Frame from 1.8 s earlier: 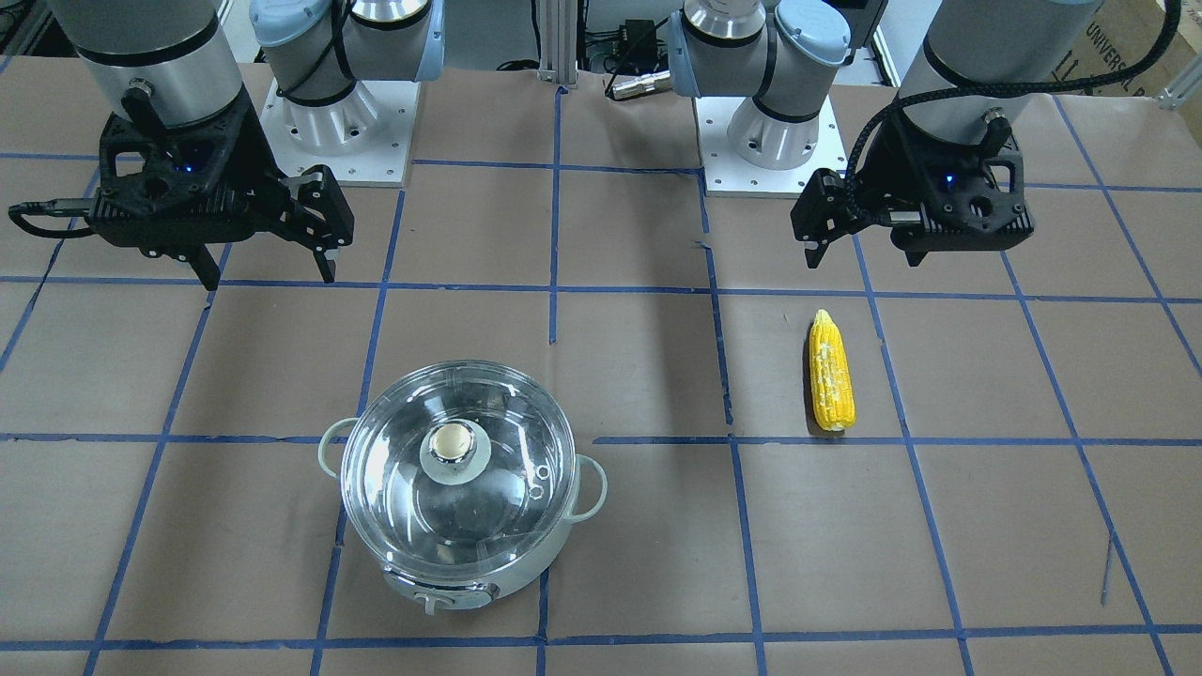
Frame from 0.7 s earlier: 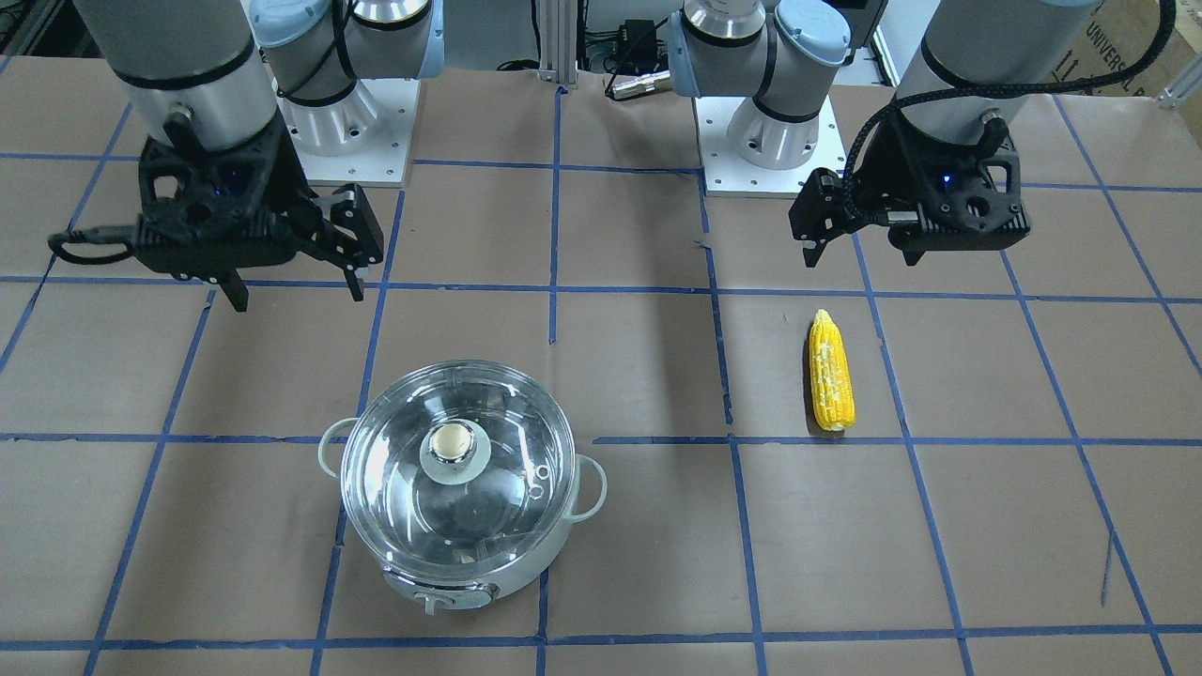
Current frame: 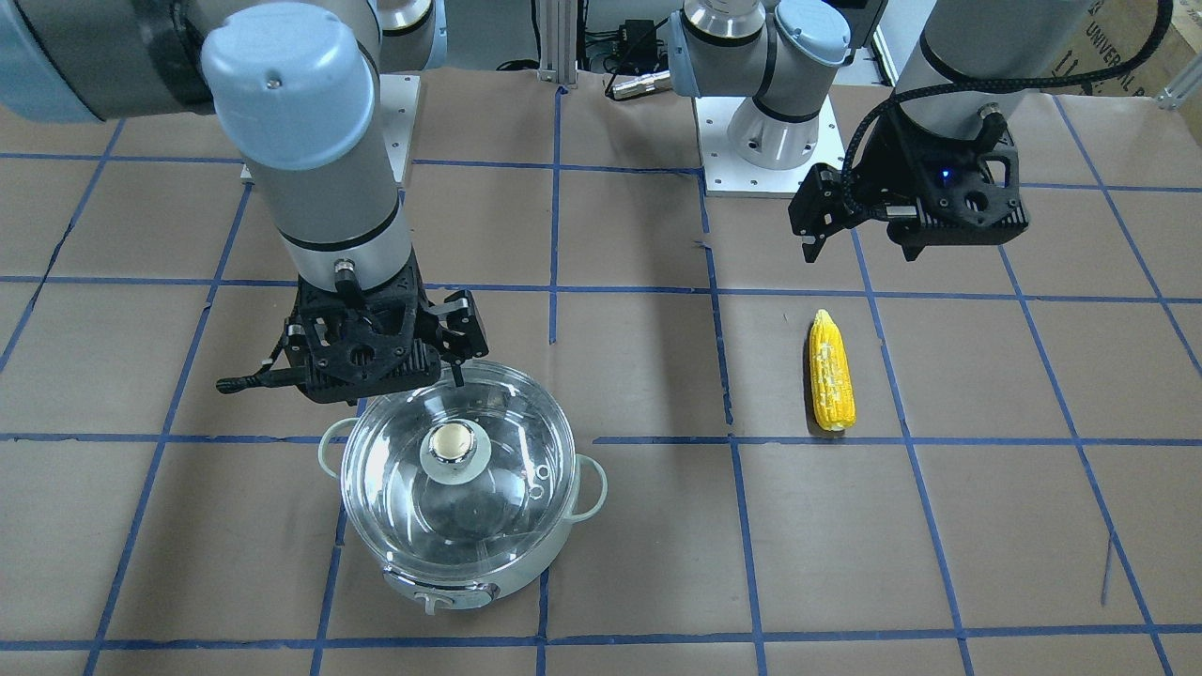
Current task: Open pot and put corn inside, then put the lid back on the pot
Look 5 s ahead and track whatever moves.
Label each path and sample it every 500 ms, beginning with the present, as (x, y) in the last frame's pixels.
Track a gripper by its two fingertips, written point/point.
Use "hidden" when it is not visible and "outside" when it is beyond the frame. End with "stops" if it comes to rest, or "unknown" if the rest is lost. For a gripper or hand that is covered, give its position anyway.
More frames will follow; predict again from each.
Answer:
glass pot lid: (458, 466) (458, 466) (458, 466) (458, 466) (458, 466) (457, 465) (455, 464) (418, 409) (337, 336) (276, 287) (265, 278)
robot's left gripper: (901, 255)/(811, 256) (900, 258)/(810, 260) (901, 262)/(811, 264) (900, 261)/(810, 263) (900, 261)/(810, 263) (900, 261)/(810, 263) (902, 261)/(812, 263) (908, 267)/(817, 269) (943, 324)/(861, 319) (917, 381)/(846, 372) (872, 392)/(811, 384)
robot's right gripper: (455, 381)/(359, 397) (485, 419)/(394, 436) (492, 431)/(402, 449) (495, 444)/(406, 462) (495, 449)/(411, 467) (480, 455)/(426, 466) (474, 452)/(429, 462) (447, 398)/(396, 408) (340, 305)/(284, 313) (290, 261)/(237, 268) (281, 262)/(231, 269)

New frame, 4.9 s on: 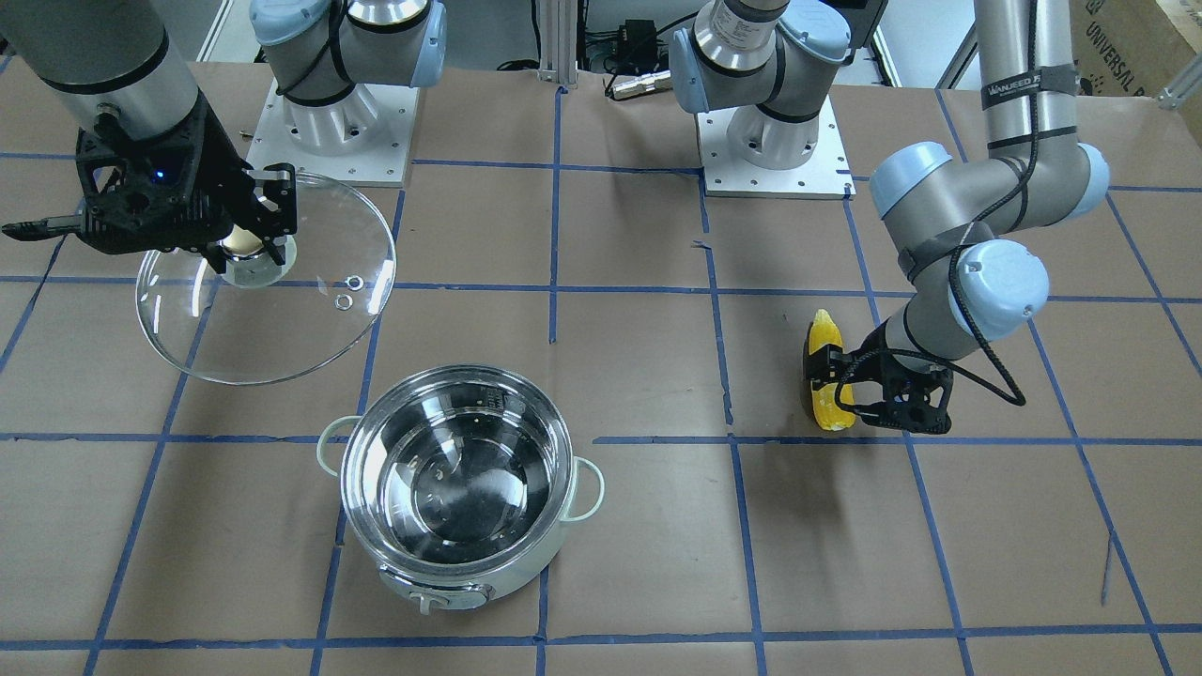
glass pot lid: (267, 280) (260, 275) (253, 270) (247, 269) (241, 269) (236, 269) (233, 269) (230, 269) (285, 301) (355, 345) (417, 413)
yellow corn cob: (830, 372) (828, 374) (827, 377) (735, 392) (617, 411) (525, 432) (497, 460) (468, 488) (474, 491) (488, 488) (488, 488)
robot's left gripper: (883, 392)/(818, 383) (857, 389)/(805, 382) (841, 393)/(818, 390) (793, 392)/(772, 390) (665, 412)/(641, 411) (513, 441)/(489, 439) (476, 479)/(450, 477) (510, 468)/(428, 462) (615, 444)/(525, 434) (787, 365)/(693, 353) (883, 286)/(790, 278)
robot's right gripper: (281, 261)/(229, 268) (282, 258)/(233, 265) (268, 255)/(218, 261) (265, 255)/(215, 261) (259, 255)/(209, 261) (255, 256)/(204, 261) (249, 255)/(198, 260) (248, 256)/(197, 261) (277, 268)/(225, 274) (374, 325)/(325, 336) (436, 400)/(389, 413)

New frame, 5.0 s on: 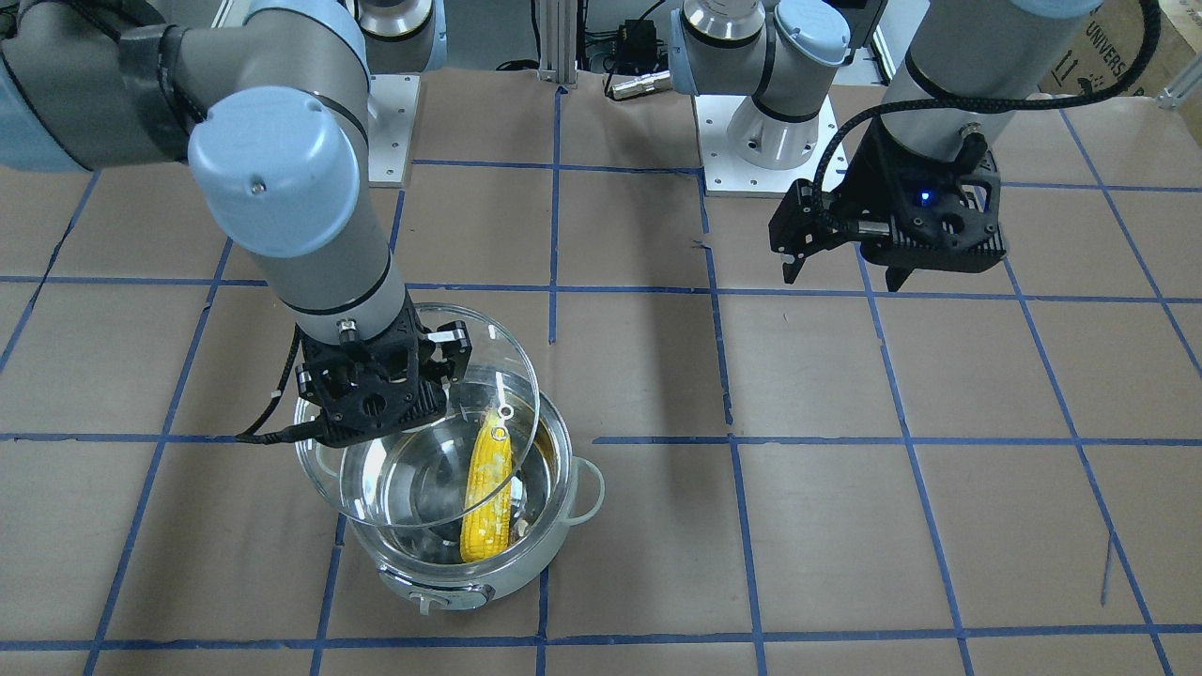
glass pot lid: (417, 413) (429, 430) (441, 447) (453, 459) stops
robot's right gripper: (435, 399)/(389, 413) (459, 428)/(415, 443) (465, 441)/(420, 455) (466, 448)/(422, 462) (478, 444)/(435, 458) (489, 441)/(445, 455) (487, 443)/(444, 457) (482, 445)/(438, 459) stops

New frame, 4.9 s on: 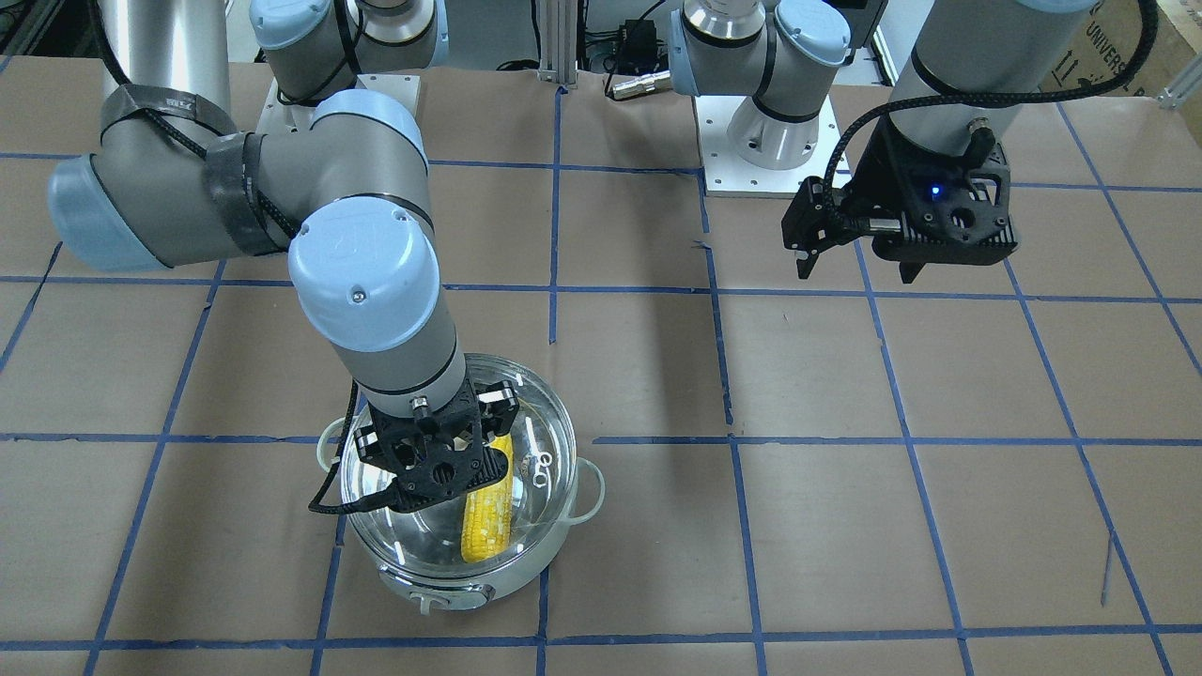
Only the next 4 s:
robot's right gripper: (480, 450)/(436, 465) (477, 455)/(433, 470) (485, 461)/(424, 482) (484, 448)/(392, 476) (361, 352)/(254, 368) (322, 271)/(219, 281) (283, 257)/(176, 267) (306, 260)/(204, 274) (309, 261)/(208, 276)

